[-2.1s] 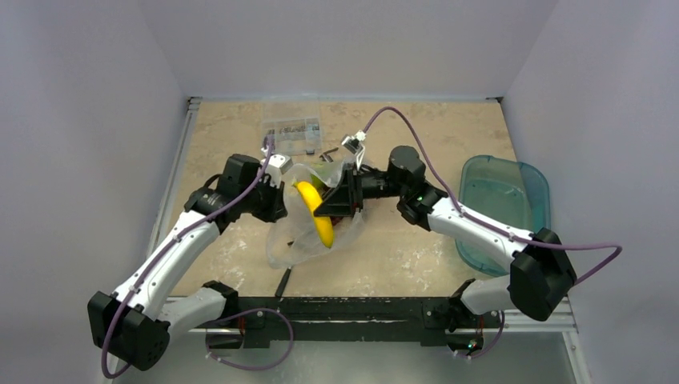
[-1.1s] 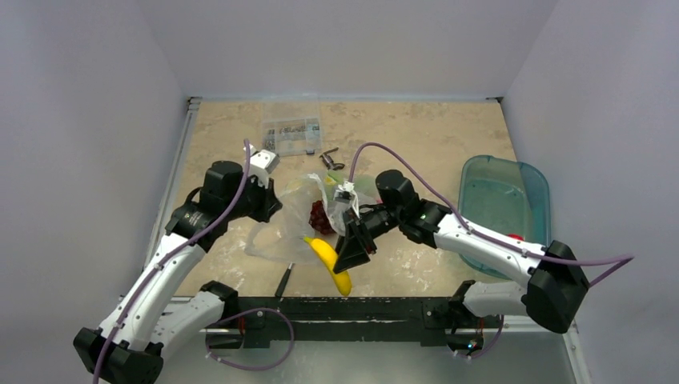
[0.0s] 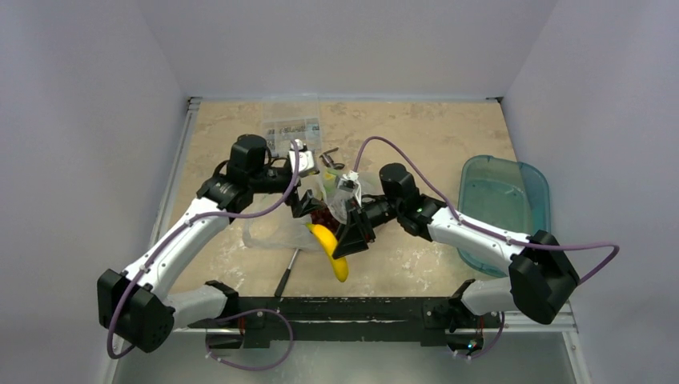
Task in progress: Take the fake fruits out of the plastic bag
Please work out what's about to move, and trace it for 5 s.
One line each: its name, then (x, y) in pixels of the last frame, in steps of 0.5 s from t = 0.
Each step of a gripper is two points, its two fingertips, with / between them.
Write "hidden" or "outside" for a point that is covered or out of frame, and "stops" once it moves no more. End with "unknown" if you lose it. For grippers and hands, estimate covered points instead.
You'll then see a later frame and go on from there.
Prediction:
yellow banana: (331, 251) (330, 248) (330, 246) (333, 248) (324, 211) (321, 186) (360, 155) (461, 146) (479, 189) (473, 200) (469, 199)
clear plastic bag: (310, 212) (310, 212) (310, 210) (308, 194) (308, 181) (314, 180) (319, 184) stops
dark red grape bunch: (325, 215) (325, 215) (328, 210) (329, 207) hidden hidden (331, 198) stops
green pear: (330, 179) hidden (329, 189) (328, 182) (313, 179) stops
small red fruit: hidden hidden hidden (370, 197) hidden hidden (359, 187) stops
teal plastic bin: (504, 215) (504, 215) (504, 215) (504, 215) (504, 215) (504, 215) (504, 216) (504, 217) (502, 216) (492, 212) (488, 211)
robot's left gripper: (320, 172)/(327, 204) (340, 192)/(339, 215) (342, 173)/(343, 173) (323, 126)/(324, 126) (309, 103)/(310, 103) (266, 116)/(301, 121) (252, 183)/(285, 187) (274, 195)/(289, 199) (277, 194)/(280, 195) stops
robot's right gripper: (333, 254)/(331, 249) (333, 252)/(330, 246) (331, 249)/(329, 244) (333, 250)/(332, 245) (323, 221)/(324, 215) (316, 190)/(319, 183) (339, 170)/(346, 163) (437, 142)/(450, 145) (472, 183)/(482, 187) (469, 191)/(481, 195) (461, 171)/(485, 182)

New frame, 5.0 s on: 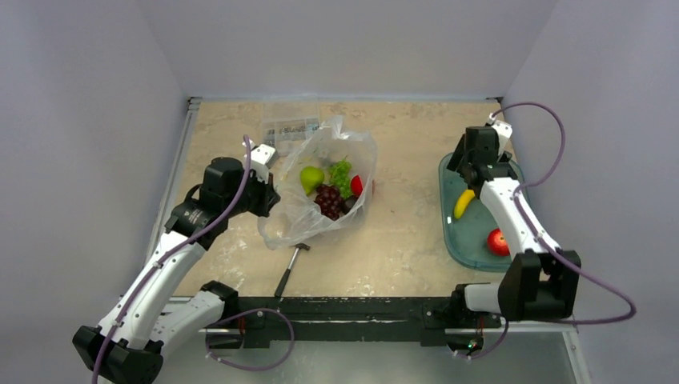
clear plastic bag: (320, 185) (319, 186) (318, 192) (317, 202) (318, 201) (319, 200) (320, 200) (323, 196) (341, 173) (336, 187) (337, 183)
dark red grape bunch: (330, 202) (330, 203) (328, 204) (327, 206) (330, 210) (331, 210) hidden (334, 204) (351, 183) (344, 177) (339, 174)
green pear: (311, 179) (311, 178) (311, 177) (312, 176) (313, 175) (315, 176) (317, 176) (319, 176) (331, 166) (330, 176) (329, 180)
green grape bunch: (341, 177) (341, 177) hidden hidden hidden hidden hidden hidden hidden (360, 182) (358, 180)
robot's left gripper: (279, 197)/(279, 197) (278, 197)/(279, 197) (279, 206)/(280, 206) (279, 222)/(279, 223) (287, 223)/(287, 223) (291, 224)/(291, 225) (292, 225)/(293, 226) (294, 225)/(294, 226) (306, 179)/(307, 179) (308, 222)/(308, 222) (306, 211)/(307, 212)
robot's right gripper: (459, 165)/(485, 176) (349, 171)/(364, 162) (315, 181)/(320, 179) (323, 214)/(328, 212) (312, 184)/(326, 179) (321, 188)/(350, 179) (322, 199)/(347, 192) (333, 191)/(337, 190) (349, 161)/(354, 160) (337, 150)/(343, 149) (330, 149)/(335, 148)

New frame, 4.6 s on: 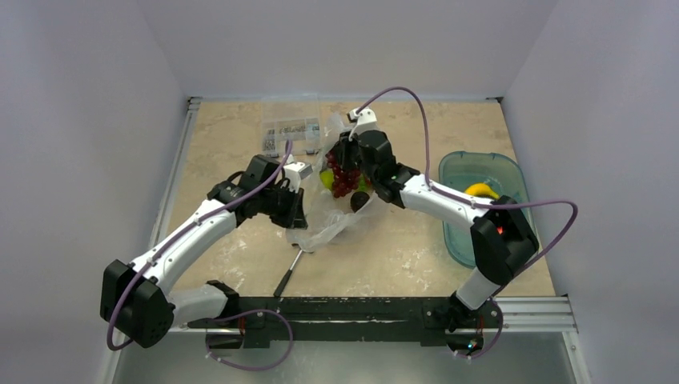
dark red grape bunch: (343, 175) (337, 174) (349, 168) (410, 159) (459, 184) (457, 199) stops
robot's left gripper: (306, 225)/(307, 225) (306, 206)/(306, 206) (300, 205)/(300, 205) (295, 206)/(295, 206) (294, 206)/(295, 207) (299, 210)/(300, 210) (302, 212)/(302, 212) (302, 212)/(303, 213) (302, 212)/(303, 213) (298, 208)/(298, 208) (298, 208)/(298, 208)
robot's right gripper: (335, 147)/(340, 146) (329, 152)/(333, 150) (341, 140)/(346, 139) (423, 111)/(430, 112) (474, 176)/(480, 179) (467, 168)/(480, 177) (458, 148)/(480, 160) (386, 138)/(415, 139) (329, 171)/(342, 161) (327, 185)/(337, 181) (327, 203)/(341, 197)

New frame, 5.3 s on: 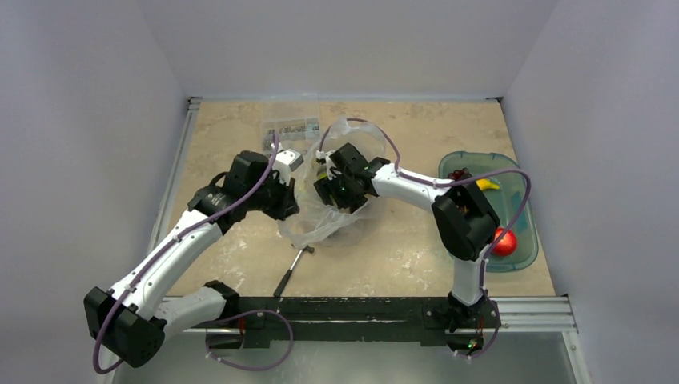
dark maroon round fruit: hidden hidden hidden hidden hidden (331, 179) (343, 164) hidden hidden (488, 209) hidden
green pear: (325, 182) hidden hidden hidden hidden (332, 196) stops
green grape bunch: hidden (352, 169) (352, 170) (354, 174) hidden (354, 182) stops
robot's right gripper: (325, 215)/(342, 205) (324, 228)/(341, 217) (324, 235)/(346, 219) (334, 234)/(346, 225) (327, 211)/(339, 204) (324, 177)/(337, 169) (330, 167)/(343, 157) (447, 140)/(463, 147) (488, 189)/(497, 202) (486, 195)/(495, 209) (479, 174)/(500, 196)

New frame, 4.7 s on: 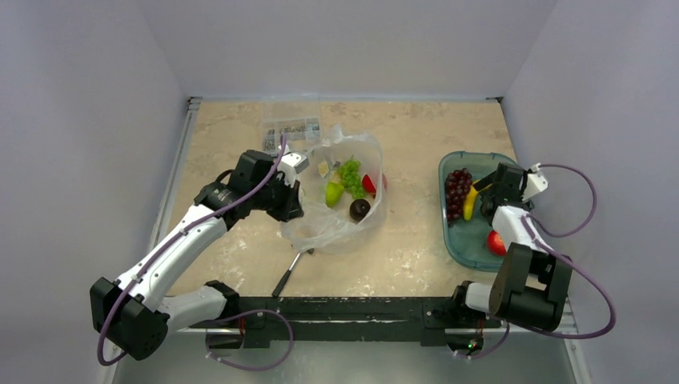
clear plastic bag: (335, 192) (335, 192) (335, 194) (334, 197) (336, 206) (337, 204) stops
dark brown round fruit: (360, 209) (360, 209) hidden hidden hidden hidden hidden hidden hidden (347, 187) (384, 176)
robot's left gripper: (303, 213)/(303, 213) (303, 213)/(304, 214) (305, 218)/(306, 218) (305, 221)/(306, 221) (307, 230)/(308, 230) stops
robot's right gripper: (485, 187)/(501, 210) (449, 157)/(474, 171) (361, 168)/(380, 161) (325, 211)/(339, 200) (334, 237)/(344, 234) (337, 202)/(356, 200) (347, 203)/(376, 200) (352, 202)/(368, 199) (338, 195)/(354, 191) (329, 190)/(344, 183) (376, 170)/(394, 165)

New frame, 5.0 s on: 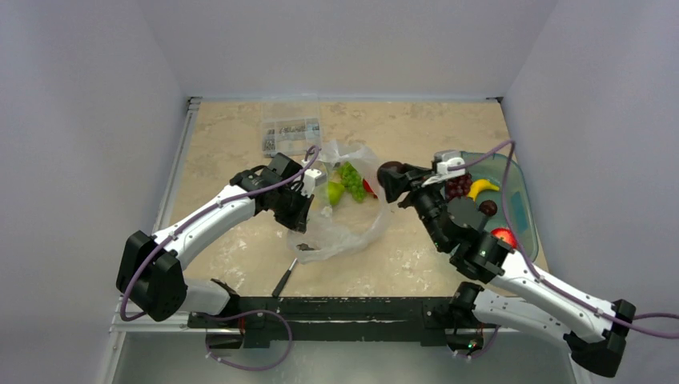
dark brown round fruit: (389, 174) (454, 180) hidden hidden hidden hidden hidden hidden hidden hidden hidden
robot's right gripper: (384, 167)/(403, 163) (452, 178)/(467, 188) (462, 205)/(472, 218) (459, 211)/(469, 226) (454, 193)/(475, 216) (382, 172)/(408, 173) (336, 197)/(344, 191) (324, 188)/(332, 185) (327, 183)/(340, 182) (320, 186)/(340, 184) (325, 180)/(334, 179)

